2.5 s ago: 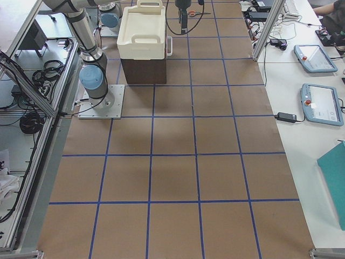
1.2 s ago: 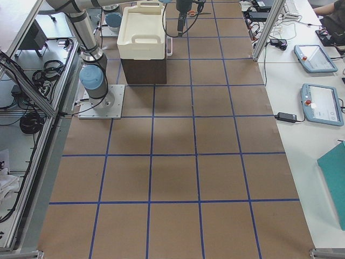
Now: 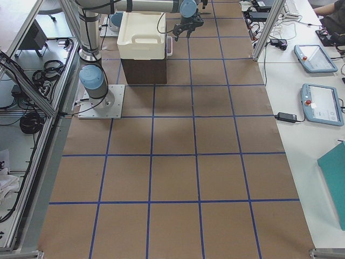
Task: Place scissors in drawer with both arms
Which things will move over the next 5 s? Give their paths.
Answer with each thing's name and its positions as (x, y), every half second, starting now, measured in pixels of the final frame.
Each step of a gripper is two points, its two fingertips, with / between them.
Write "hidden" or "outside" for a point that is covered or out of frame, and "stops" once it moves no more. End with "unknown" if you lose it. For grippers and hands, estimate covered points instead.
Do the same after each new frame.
right gripper: (176, 41)/(188, 38) (175, 42)/(187, 40) (173, 44)/(185, 43) (172, 45)/(184, 45) (170, 45)/(182, 47) (169, 46)/(181, 48) (168, 47)/(181, 49) (169, 48)/(181, 50) (169, 49)/(181, 51) (172, 49)/(185, 50) (176, 49)/(188, 49)

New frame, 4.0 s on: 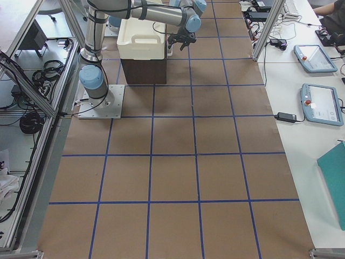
wooden drawer with white handle: (155, 49) (158, 49) (161, 49) (163, 49) (166, 49) (168, 49) (171, 49) (174, 49) (176, 49) (178, 50) (180, 50)
right gripper: (169, 49)/(181, 51) (173, 49)/(185, 50) (176, 49)/(188, 49) (178, 49)/(191, 49) (181, 49)/(193, 50) (183, 49)/(195, 49) (185, 49)/(198, 48) (188, 49)/(200, 47) (190, 49)/(203, 47) (193, 50)/(205, 47) (194, 48)/(206, 45)

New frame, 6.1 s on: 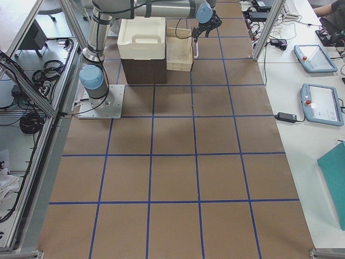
orange-handled scissors: hidden hidden hidden (179, 35) (177, 42) (175, 47) stops
right gripper: (195, 42)/(206, 37) (197, 40)/(204, 35) (198, 37)/(201, 33) (199, 36)/(199, 31) (197, 35)/(197, 30) (197, 36)/(197, 31) (196, 36)/(196, 31) (195, 36)/(195, 31) (194, 36)/(194, 32) stops
left gripper: outside outside outside (177, 36)/(182, 37) (174, 41)/(179, 42) (170, 42)/(180, 43) (171, 37)/(184, 38) (174, 30)/(188, 31) outside outside outside

